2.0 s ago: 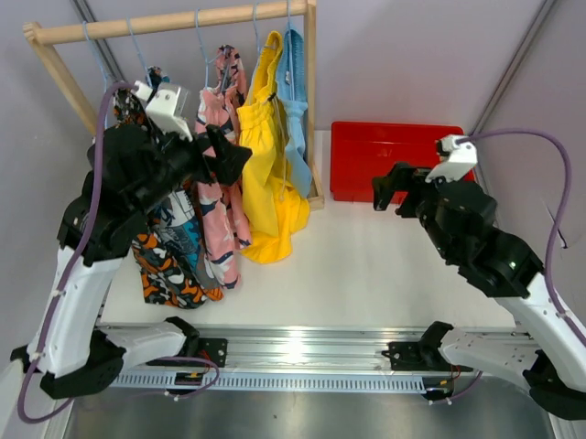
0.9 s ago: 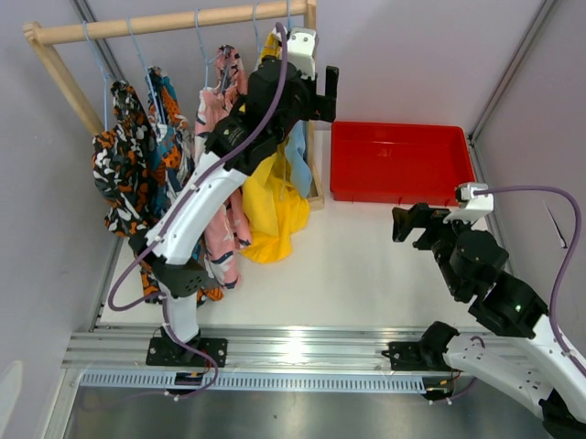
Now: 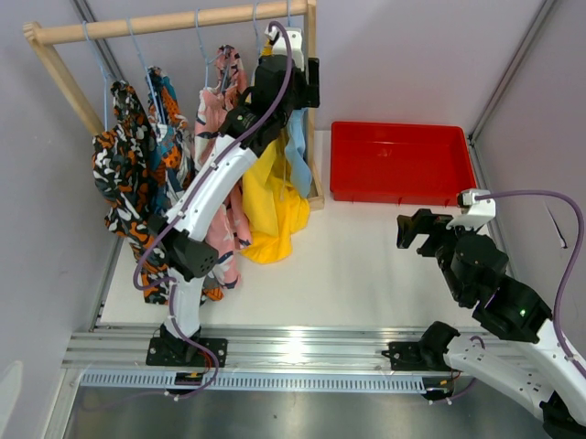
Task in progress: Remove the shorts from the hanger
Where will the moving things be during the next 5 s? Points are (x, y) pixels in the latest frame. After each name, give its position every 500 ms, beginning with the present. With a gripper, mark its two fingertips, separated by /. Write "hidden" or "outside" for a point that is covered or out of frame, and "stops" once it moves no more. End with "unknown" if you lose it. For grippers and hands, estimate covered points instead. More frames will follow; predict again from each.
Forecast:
light blue shorts: (294, 112) (290, 119) (283, 128) (271, 168) (242, 208) (262, 244) (281, 244) (303, 225) (306, 226) (307, 237) (456, 88)
yellow shorts: (268, 166) (268, 166) (266, 165) (267, 156) (263, 153) stops
blue wire hanger: (291, 62) (293, 66) (289, 75) (274, 122) (235, 157) (231, 182) (243, 189) (252, 188) (255, 160) (255, 95) (241, 130)
robot's left gripper: (285, 83)/(314, 85) (290, 80)/(290, 80) (282, 73)/(282, 73) (261, 116)/(261, 116) (234, 197)/(234, 197) (223, 209)/(223, 209) (236, 216)/(236, 216) (241, 227)/(241, 227) (233, 209)/(233, 209) (254, 117)/(254, 117) (247, 166)/(247, 166)
robot's right gripper: (399, 216)/(436, 218) (398, 217)/(436, 219) (395, 216)/(432, 218) (389, 209)/(426, 207) (356, 196)/(389, 179) (345, 176)/(380, 154) (345, 166)/(345, 166) (410, 117)/(410, 117) (398, 131)/(398, 131) (344, 144)/(344, 144) outside

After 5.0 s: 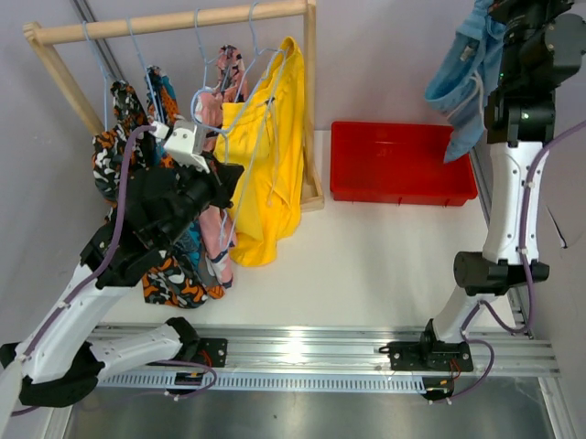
light blue shorts: (471, 73) (441, 141) (429, 160) (433, 166) stops
yellow shorts: (262, 153) (262, 153) (262, 153) (262, 153) (262, 153) (262, 153) (262, 153) (262, 153) (260, 157) (248, 187) (236, 218)
blue wire hanger: (240, 134) (268, 146) (278, 96) (293, 72) (296, 69) (301, 73) (306, 77) (312, 80) (306, 80) stops
blue wire hanger: (256, 73) (256, 73) (256, 73) (256, 73) (256, 73) (256, 73) (256, 73) (256, 73) (255, 78) (241, 116) (227, 154)
robot's left gripper: (245, 167)/(245, 167) (271, 163)/(271, 163) (280, 96)/(280, 96) (299, 80)/(299, 80) (304, 62)/(304, 62) (296, 71)/(304, 71) (283, 73)/(321, 80) (238, 65)/(277, 70) (254, 80)/(258, 80) (251, 75)/(251, 75) (227, 119)/(227, 119)
robot's right gripper: outside (425, 118)/(425, 118) (402, 150)/(426, 166) (370, 187)/(396, 200) (360, 195)/(388, 206) (363, 201)/(391, 211) (353, 207)/(381, 216) (354, 207)/(382, 216) (356, 213)/(384, 222) (358, 212)/(386, 222) (353, 202)/(382, 208)

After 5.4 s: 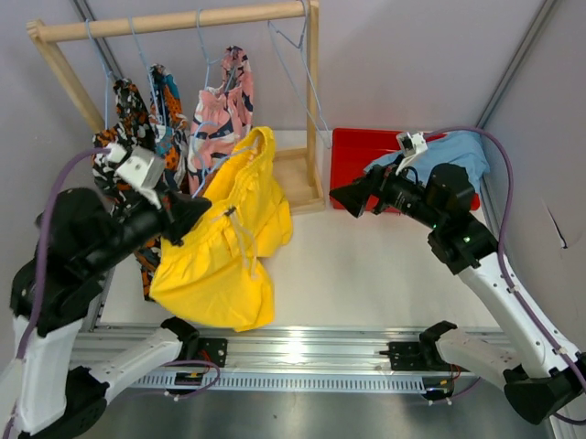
yellow shorts: (226, 241) (227, 253) (235, 260) (242, 261) (279, 244) (270, 282) (374, 161) (417, 132) (413, 155) stops
blue wire hanger: (217, 183) (218, 202) (221, 215) (222, 215) (224, 189) (222, 177) (225, 192) (230, 168) (247, 110) (266, 78) (277, 74)
robot's left gripper: (212, 200)/(212, 200) (218, 230)/(218, 230) (208, 241)/(208, 241) (210, 241)/(210, 241) (214, 236)/(214, 236) (221, 208)/(221, 208) (229, 220)/(229, 220) (238, 191)/(238, 191) (256, 104)/(256, 104) (274, 75)/(274, 75) (273, 78)/(290, 78)
robot's right gripper: (331, 191)/(352, 181) (311, 205)/(328, 185) (308, 202)/(330, 183) (314, 184)/(314, 184) (367, 152)/(367, 152) (306, 214)/(306, 214) (429, 47)/(429, 47) (396, 98)/(406, 100) (371, 193)/(399, 203) (361, 205)/(388, 213) (359, 215)/(386, 222)

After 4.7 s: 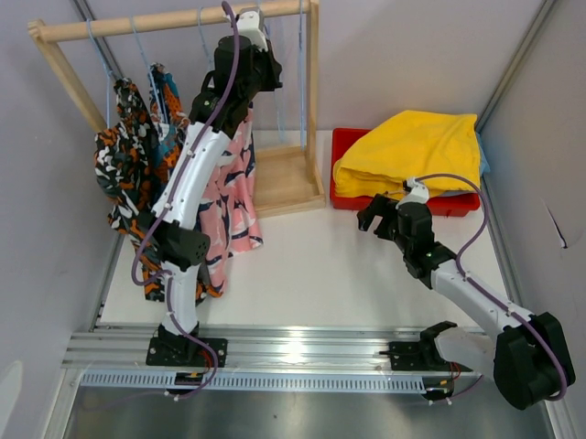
pink patterned shorts: (226, 170) (226, 170) (226, 170) (226, 170) (226, 170) (222, 169) (211, 176) (207, 211) (223, 249) (261, 259) (284, 235)
blue wire hanger: (211, 78) (211, 78) (211, 78) (211, 78) (211, 78) (208, 73) (196, 76) (199, 134) (221, 202) (228, 211) (233, 191)
robot's left gripper: (279, 68)/(279, 68) (258, 80)/(286, 81) (177, 50)/(215, 52) (199, 77)/(226, 76) (211, 73)/(217, 73) (215, 74)/(215, 74) (190, 60)/(190, 60) (202, 152)/(202, 152) (215, 213)/(215, 213) (221, 223)/(221, 223) (222, 219)/(222, 219)
robot's right gripper: (360, 213)/(386, 220) (356, 217)/(383, 224) (350, 222)/(378, 228) (354, 223)/(383, 229) (355, 228)/(384, 234) (355, 229)/(384, 235) (356, 211)/(385, 215) (345, 197)/(374, 189) (331, 197)/(354, 180) (334, 183)/(334, 183) (389, 149)/(389, 149)

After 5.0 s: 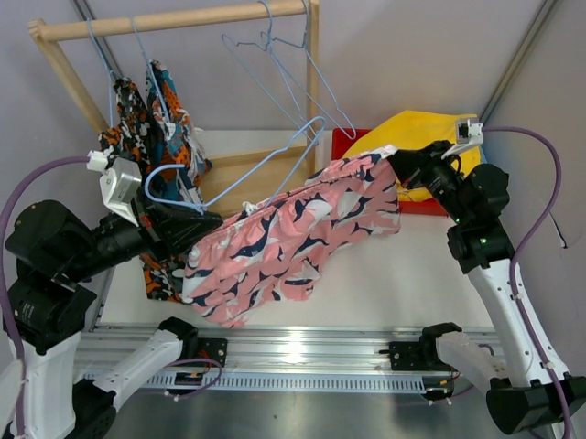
pink patterned shorts: (286, 232) (301, 249) (369, 208) (455, 136) (446, 158) stops
blue wire hanger: (233, 189) (215, 188) (205, 187) (216, 161) (223, 109) (226, 80) (231, 79) stops
robot's left gripper: (223, 217)/(223, 217) (201, 175)/(201, 175) (207, 199)/(207, 199) (225, 157)/(225, 157) (229, 77)/(229, 77) (226, 55)/(226, 55) (227, 59)/(237, 57) (206, 83)/(243, 81) (140, 105)/(185, 98) (151, 119)/(190, 110) (160, 110)/(183, 104)
robot's right gripper: (389, 150)/(389, 150) (309, 243)/(309, 243) (438, 64)/(438, 64) (411, 96)/(414, 96) (376, 197)/(399, 204) (371, 202)/(393, 208) (373, 204)/(395, 210) (366, 208)/(390, 213) (360, 214)/(385, 218) (365, 217)/(390, 220) (365, 221)/(390, 224)

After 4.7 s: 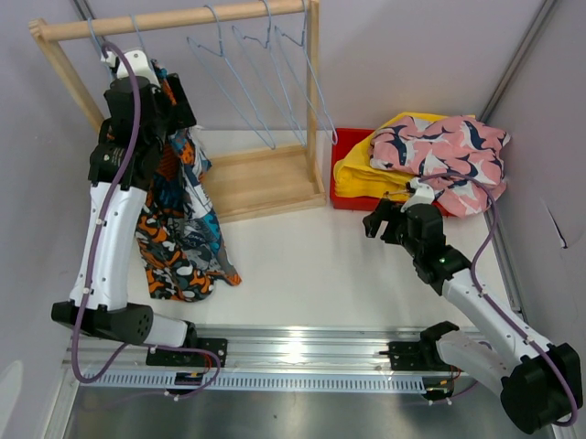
teal and orange patterned shorts: (187, 185) (188, 179) (179, 162) (196, 196) (244, 227) (282, 240) (298, 229) (294, 236) (302, 242) (324, 253) (328, 245)
blue wire hanger: (232, 82) (229, 82) (230, 82) (233, 82) (227, 83) (225, 84) (227, 84) (226, 84) (216, 84) (224, 84) (212, 84)
blue wire hanger: (157, 89) (161, 85) (151, 72) (184, 132) (210, 179) (227, 202) (240, 197) (253, 189) (253, 183) (220, 160) (179, 146)
robot's left gripper: (147, 116)/(184, 106) (175, 106)/(175, 106) (158, 82)/(158, 82) (186, 158)/(186, 158) (213, 224)/(213, 224) (218, 240)/(218, 240) (221, 232)/(221, 232) (226, 229)/(226, 229) (228, 227)/(228, 227) (224, 220)/(224, 220) (178, 196)/(178, 196)
robot's right gripper: (365, 219)/(390, 223) (365, 223)/(390, 226) (362, 227)/(386, 230) (348, 185)/(376, 179) (347, 172)/(373, 156) (355, 165)/(355, 165) (413, 148)/(413, 148) (409, 164)/(409, 164) (421, 172)/(421, 172) (409, 190)/(409, 190) (390, 129)/(390, 129)

